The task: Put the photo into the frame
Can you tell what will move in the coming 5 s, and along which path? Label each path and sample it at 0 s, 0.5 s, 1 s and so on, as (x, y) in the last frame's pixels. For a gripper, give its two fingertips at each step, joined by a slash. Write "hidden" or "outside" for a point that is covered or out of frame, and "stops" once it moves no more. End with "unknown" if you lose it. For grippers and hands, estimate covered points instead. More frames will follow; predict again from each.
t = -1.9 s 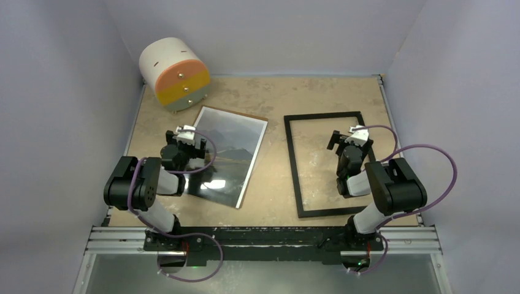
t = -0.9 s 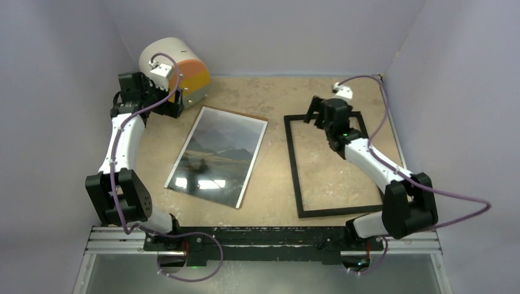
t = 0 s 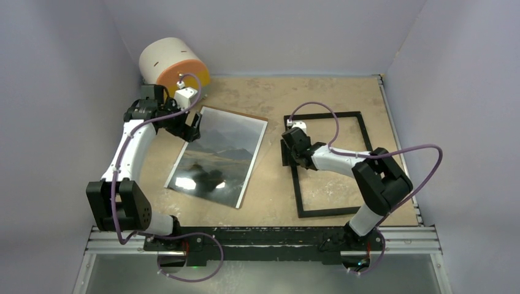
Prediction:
wooden picture frame: (331, 162) (330, 162) (307, 141) (277, 139) (260, 135) (266, 133) (277, 132) (287, 132) (296, 134) (295, 136) (291, 141)
robot's left gripper: (181, 125)/(200, 136) (188, 128)/(206, 140) (188, 130)/(206, 142) (192, 123)/(211, 135) (201, 110)/(220, 122) (234, 91)/(253, 108) (254, 91)/(272, 108) (252, 91)/(271, 109) (239, 112)/(255, 132) (232, 112)/(248, 131) (229, 126)/(242, 145)
robot's right gripper: (287, 160)/(301, 158) (289, 157)/(292, 157) (269, 127)/(272, 128) (250, 117)/(253, 119) (243, 104)/(244, 106) (258, 98)/(260, 106) (271, 94)/(279, 104) (287, 96)/(296, 99) (318, 103)/(324, 104) (334, 112)/(340, 113) (331, 130)/(335, 129)

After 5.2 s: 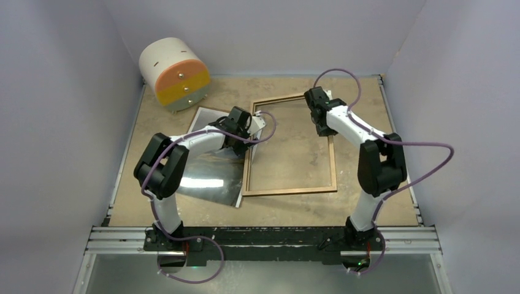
wooden picture frame: (290, 144) (286, 148) (287, 149) (287, 150) (288, 150) (298, 148) (310, 148) stops
robot's left gripper: (228, 129)/(240, 147) (227, 127)/(239, 146) (228, 128)/(240, 147) (194, 118)/(211, 133) (176, 142)/(193, 158) (171, 135)/(187, 152) (171, 135)/(187, 151) (172, 130)/(189, 146) (155, 133)/(173, 146) stops
robot's right gripper: (329, 134)/(334, 133) (324, 144)/(329, 143) (323, 144)/(337, 141) (279, 127)/(297, 128) (240, 139)/(252, 137) (256, 142)/(261, 142) (273, 141)/(277, 141) (262, 135)/(280, 137) (247, 145)/(264, 149) (249, 140)/(265, 146) (250, 134)/(265, 141)

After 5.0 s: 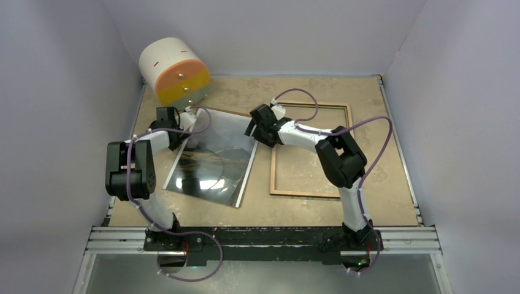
clear plastic sheet: (216, 156) (215, 155) (215, 154) (214, 152) (231, 143) (267, 129) (280, 140) (276, 149) (273, 152) (271, 151) (271, 148)
robot's left gripper: (158, 131)/(171, 144) (161, 130)/(172, 144) (162, 130)/(173, 144) (163, 131)/(174, 145) (164, 131)/(176, 146) (190, 126)/(201, 141) (218, 135)/(225, 151) (217, 134)/(224, 150) (217, 131)/(224, 148) stops
robot's right gripper: (250, 133)/(265, 141) (246, 133)/(258, 141) (240, 126)/(250, 133) (236, 126)/(243, 133) (240, 127)/(240, 127) (308, 109)/(308, 109) (315, 122)/(330, 127) (315, 140)/(333, 150) (305, 147)/(320, 157) (299, 147)/(304, 155) (299, 150)/(299, 150)

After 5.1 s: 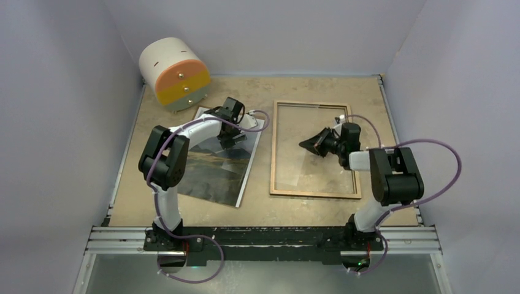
wooden picture frame: (314, 149) (314, 149) (314, 149) (311, 149) (302, 152) (294, 155) stops
clear plastic sheet: (271, 147) (291, 134) (312, 121) (316, 119) (310, 120) (301, 120) (280, 119) (271, 133) (278, 149) (283, 152) (285, 153)
robot's left gripper: (218, 128)/(226, 144) (236, 113)/(247, 127) (270, 130)/(280, 144) (268, 135)/(276, 148) (257, 139)/(265, 153) (247, 137)/(256, 152) (228, 107)/(241, 121) (209, 126)/(223, 138) (217, 130)/(229, 144) (220, 133)/(232, 146) (222, 133)/(233, 146)
robot's right gripper: (300, 143)/(300, 143) (331, 98)/(331, 98) (343, 99)/(343, 99) (343, 102)/(343, 102) (337, 102)/(337, 102) (332, 104)/(332, 104) (302, 102)/(302, 102) (294, 138)/(294, 138) (310, 150)/(310, 150) (316, 151)/(316, 151) (318, 152)/(318, 152)

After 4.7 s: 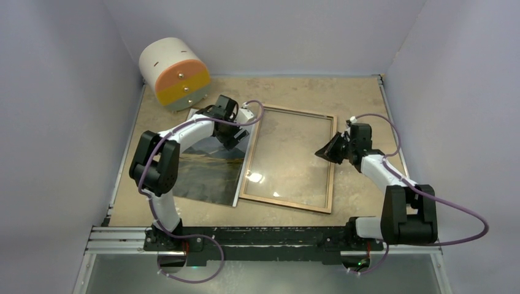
robot's left gripper: (221, 133)/(233, 147) (223, 133)/(234, 147) (223, 133)/(234, 148) (224, 134)/(235, 148) (230, 139)/(240, 154) (231, 140)/(240, 154) (231, 139)/(241, 154) (234, 140)/(243, 155) stops
robot's right gripper: (317, 153)/(317, 153) (318, 154)/(318, 154) (319, 157)/(319, 157) (321, 157)/(321, 157) (321, 156)/(321, 156) (321, 157)/(321, 157) (321, 159)/(321, 159) (320, 155)/(320, 155) (316, 145)/(316, 145) (312, 140)/(312, 140) (310, 137)/(310, 137)

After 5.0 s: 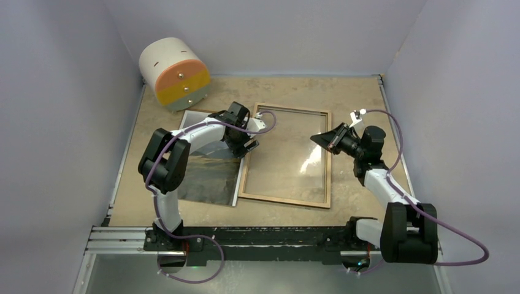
clear plastic sheet: (287, 143) (286, 143) (286, 149) (286, 147) (286, 147) (285, 149) (286, 151) (287, 152) (290, 152) (294, 151) (297, 151)
robot's left gripper: (234, 142)/(243, 157) (235, 142)/(243, 157) (234, 142)/(242, 156) (234, 142)/(242, 156) (234, 142)/(242, 156) (234, 142)/(242, 156) (234, 142)/(242, 156) (234, 142)/(242, 156) (236, 141)/(244, 156) (244, 134)/(252, 149) (171, 115)/(186, 127)
robot's right gripper: (311, 137)/(311, 137) (309, 138)/(309, 138) (316, 148)/(316, 148) (315, 145)/(315, 145) (314, 145)/(314, 145) (308, 146)/(316, 150) (310, 147)/(324, 152) (312, 144)/(328, 149) (313, 145)/(330, 151) (311, 141)/(328, 148) (243, 131)/(260, 132)

